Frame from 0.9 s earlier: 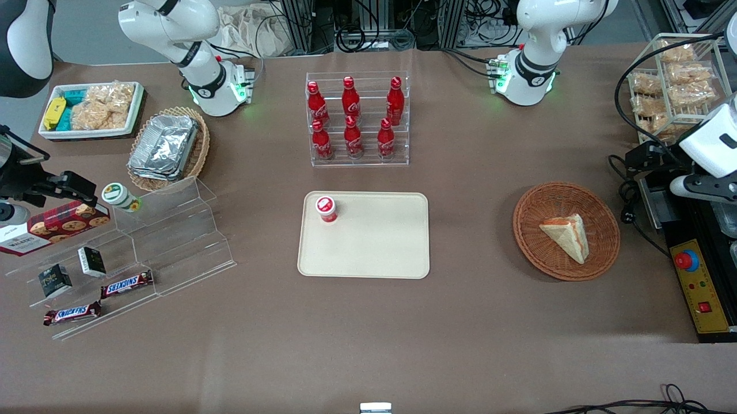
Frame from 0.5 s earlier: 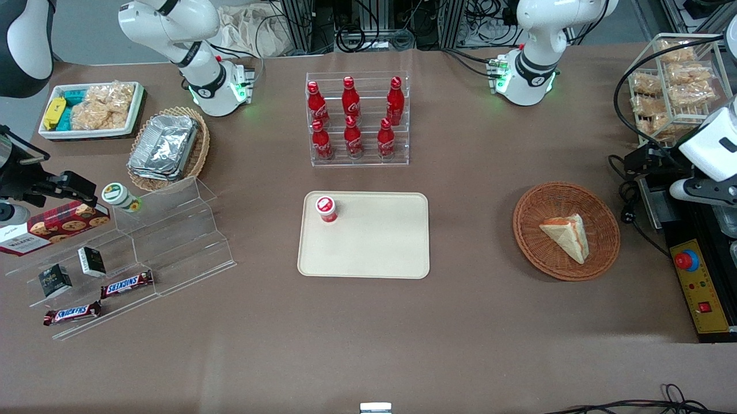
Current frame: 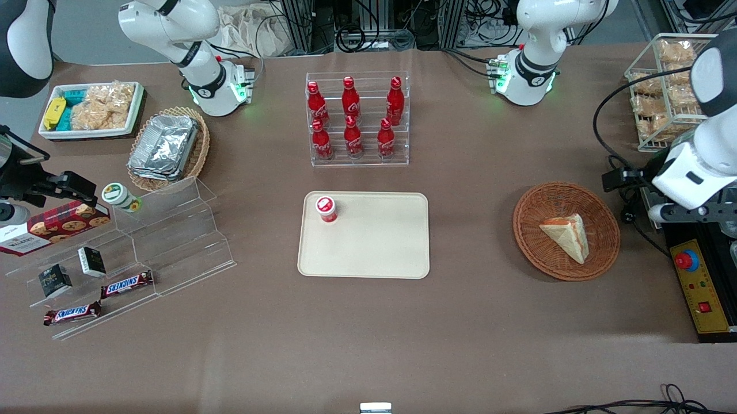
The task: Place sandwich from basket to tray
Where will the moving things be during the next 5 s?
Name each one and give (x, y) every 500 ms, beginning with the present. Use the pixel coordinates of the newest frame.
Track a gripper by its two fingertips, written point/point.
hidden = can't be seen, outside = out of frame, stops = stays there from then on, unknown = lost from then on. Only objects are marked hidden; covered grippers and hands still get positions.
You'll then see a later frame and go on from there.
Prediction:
triangular sandwich: (568, 236) (568, 236) (568, 236) (568, 236) (568, 236) (568, 236) (576, 239) (588, 239) (595, 231) (517, 236) (461, 240)
right gripper: (603, 177)/(607, 191) (580, 196)/(585, 207) (557, 215)/(562, 223) (560, 222)/(567, 231) (565, 229)/(571, 239) (565, 232)/(573, 242) (573, 234)/(582, 245) (585, 231)/(594, 244) (592, 222)/(602, 236) (510, 221)/(523, 240) (440, 225)/(455, 243)

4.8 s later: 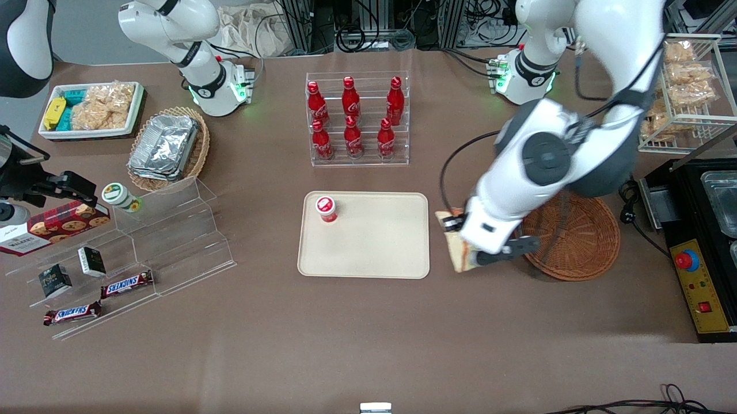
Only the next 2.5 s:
triangular sandwich: (461, 240) hidden hidden hidden hidden (395, 236)
right gripper: (450, 222)/(465, 244) (418, 230)/(434, 241) (386, 238)/(404, 238) (452, 217)/(465, 222) (520, 197)/(528, 206) (572, 181)/(576, 194)

